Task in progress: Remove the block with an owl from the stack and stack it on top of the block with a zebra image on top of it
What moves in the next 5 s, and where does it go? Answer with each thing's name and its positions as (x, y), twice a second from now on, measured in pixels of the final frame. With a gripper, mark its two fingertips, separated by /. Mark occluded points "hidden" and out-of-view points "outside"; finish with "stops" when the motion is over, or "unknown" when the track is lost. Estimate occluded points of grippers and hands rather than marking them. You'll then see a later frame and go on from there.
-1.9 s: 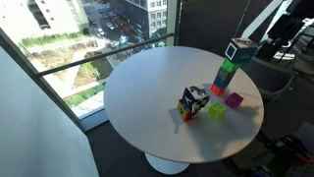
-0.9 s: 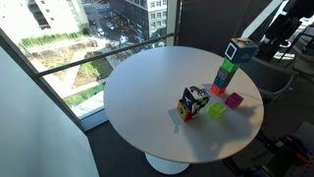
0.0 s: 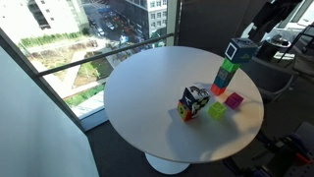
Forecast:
gripper: (266, 33)/(251, 36) (268, 31)/(251, 36) (269, 34)/(251, 38) (265, 34)/(246, 38) (261, 35)/(242, 39) (259, 38)/(240, 42) (257, 40)/(238, 44) (255, 42)/(237, 46) (254, 44)/(236, 48) (251, 47)/(236, 50) (248, 47)/(240, 49)

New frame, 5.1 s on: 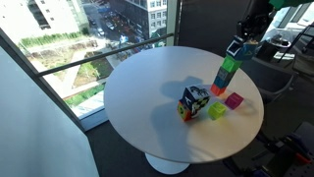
blue fabric owl block: (242, 49) (239, 47) (236, 46) (230, 57) (228, 63) (226, 66) (223, 69) (219, 73) (212, 77) (208, 80) (205, 82)
gripper: (248, 45)/(242, 47) (249, 39)/(244, 40) (242, 42)/(239, 43) (236, 53)/(234, 55) (234, 60)/(232, 63) (234, 60)/(233, 63) (232, 64)/(230, 66) (225, 69)/(223, 71) (219, 72)/(217, 74) (213, 75)/(211, 78) (210, 78)/(207, 80)

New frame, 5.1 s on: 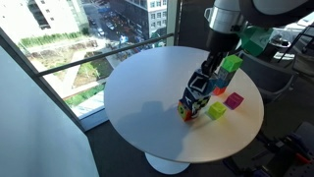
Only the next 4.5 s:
gripper: (209, 78)/(207, 80) (207, 79)/(205, 82) (207, 80)/(204, 83) (209, 79)/(203, 85) (212, 74)/(201, 86) (214, 76)/(202, 87) (217, 68)/(205, 79) (228, 57)/(215, 67) (246, 50)/(233, 60) (272, 46)/(259, 55)

